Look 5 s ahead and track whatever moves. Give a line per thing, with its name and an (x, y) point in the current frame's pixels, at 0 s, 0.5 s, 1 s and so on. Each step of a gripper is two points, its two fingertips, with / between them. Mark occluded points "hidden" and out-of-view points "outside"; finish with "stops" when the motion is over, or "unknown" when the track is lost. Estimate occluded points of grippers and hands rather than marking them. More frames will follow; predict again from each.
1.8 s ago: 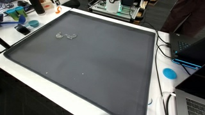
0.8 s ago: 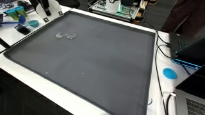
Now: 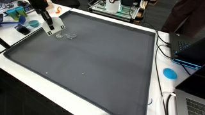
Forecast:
white scraper with markers: (53, 26) (54, 27) (52, 30) (50, 33) (49, 34) (49, 34) (50, 34) (51, 33) (52, 32) (53, 31) (55, 31)
gripper: (52, 29)/(52, 29) (53, 30)/(53, 30) (52, 32)/(52, 32) (48, 36)/(48, 36) (47, 37)/(48, 38) (48, 37)/(49, 37) (49, 37)/(49, 37) (50, 36)/(50, 36) (51, 35)/(52, 35) (53, 34)/(53, 34) (54, 33)/(54, 33)

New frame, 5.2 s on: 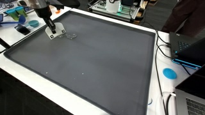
white scraper with markers: (55, 30) (55, 30) (56, 29) (56, 27) (57, 26) (58, 25) (59, 23) (61, 20) (63, 17) (65, 14) (66, 11)
gripper: (54, 33)/(54, 33) (54, 32)/(54, 32) (54, 31)/(54, 31) (55, 30)/(55, 30) (55, 28)/(56, 29) (57, 27)/(57, 27) (58, 26)/(58, 26) (60, 23)/(60, 24) (62, 20)/(63, 20) (66, 13)/(67, 13) (66, 14)/(66, 14)

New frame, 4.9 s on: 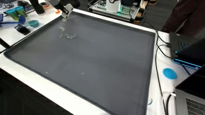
white scraper with markers: (67, 11) (64, 11) (60, 11) (62, 16) (65, 20) (66, 20) (71, 19) (77, 18) (74, 17) (71, 17) (66, 17)
gripper: (66, 13)/(67, 14) (63, 13)/(63, 13) (58, 13)/(59, 13) (60, 18)/(61, 18) (64, 23)/(65, 23) (64, 22)/(65, 23) (71, 20)/(72, 20) (77, 19)/(77, 20) (74, 18)/(74, 19) (71, 18)/(71, 19) (66, 18)/(66, 19)

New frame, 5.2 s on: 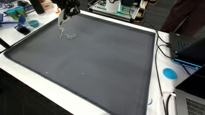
white scraper with markers: (64, 17) (58, 15) (56, 14) (53, 12) (50, 10) (46, 8) (47, 6) (50, 4) (51, 3) (52, 3) (53, 2)
gripper: (63, 18)/(64, 19) (56, 17)/(57, 18) (55, 17)/(56, 17) (52, 16)/(53, 16) (49, 14)/(49, 14) (45, 11)/(45, 11) (46, 10)/(46, 10) (50, 8)/(50, 9) (50, 7)/(50, 7) (51, 6)/(51, 6) (52, 5)/(52, 5)

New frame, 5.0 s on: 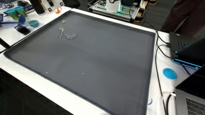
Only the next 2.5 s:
white scraper with markers: (53, 2) (55, 1) (57, 0) (57, 0) (57, 0) (56, 0)
gripper: (52, 5)/(52, 5) (53, 4)/(54, 5) (55, 4)/(55, 4) (57, 3)/(57, 4) (58, 1)/(58, 2) outside

